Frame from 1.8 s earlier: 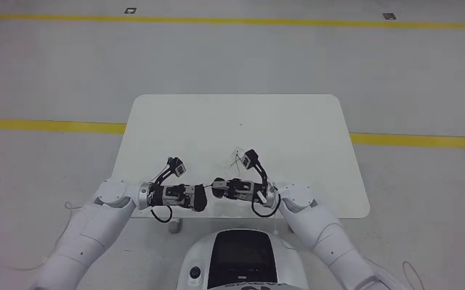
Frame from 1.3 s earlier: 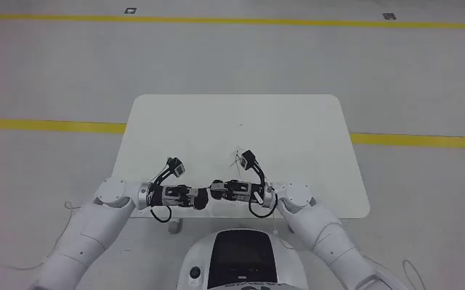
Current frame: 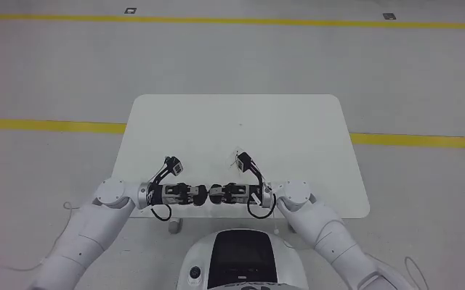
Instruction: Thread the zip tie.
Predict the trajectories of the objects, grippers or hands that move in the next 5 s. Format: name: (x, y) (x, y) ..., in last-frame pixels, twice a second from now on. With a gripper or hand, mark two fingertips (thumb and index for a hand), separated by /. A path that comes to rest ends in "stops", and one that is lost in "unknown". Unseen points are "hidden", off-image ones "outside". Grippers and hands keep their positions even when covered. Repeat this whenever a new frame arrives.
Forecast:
black zip tie: (205, 192) (204, 193) (204, 193) (203, 193) (203, 190) (200, 186) (193, 174) (189, 161) stops
robot's left gripper: (207, 194)/(206, 191) (207, 193)/(206, 192) (207, 194)/(207, 193) (207, 194)/(207, 194) (207, 196)/(207, 196) (205, 186)/(205, 186) (200, 184)/(200, 184) (195, 161)/(195, 161) stops
robot's right gripper: (208, 192)/(208, 192) (207, 194)/(207, 194) (207, 194)/(207, 194) (210, 184)/(211, 192) (218, 174)/(218, 194) stops

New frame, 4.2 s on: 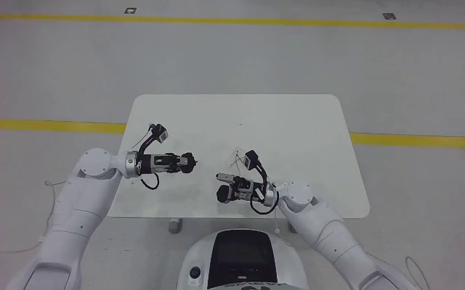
robot's right gripper: (218, 174)/(218, 194) (218, 174)/(218, 194) (218, 174)/(218, 194) (218, 174)/(218, 194) (218, 174)/(218, 194) (218, 174)/(218, 193) (211, 154)/(224, 174) (213, 151)/(233, 170) (214, 139)/(239, 153) (215, 142)/(242, 154) (217, 141)/(248, 148)

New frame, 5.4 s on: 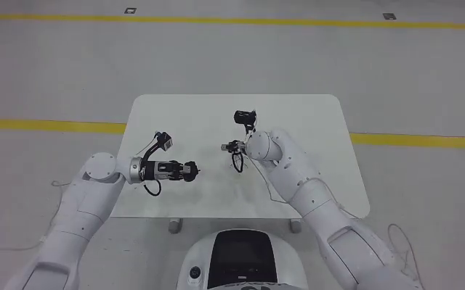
robot's right gripper: (219, 147)/(253, 149) (218, 152)/(253, 150) (219, 156)/(254, 152) (217, 157)/(251, 154) (229, 158)/(240, 157) (232, 161)/(238, 161) (227, 164)/(240, 164) stops

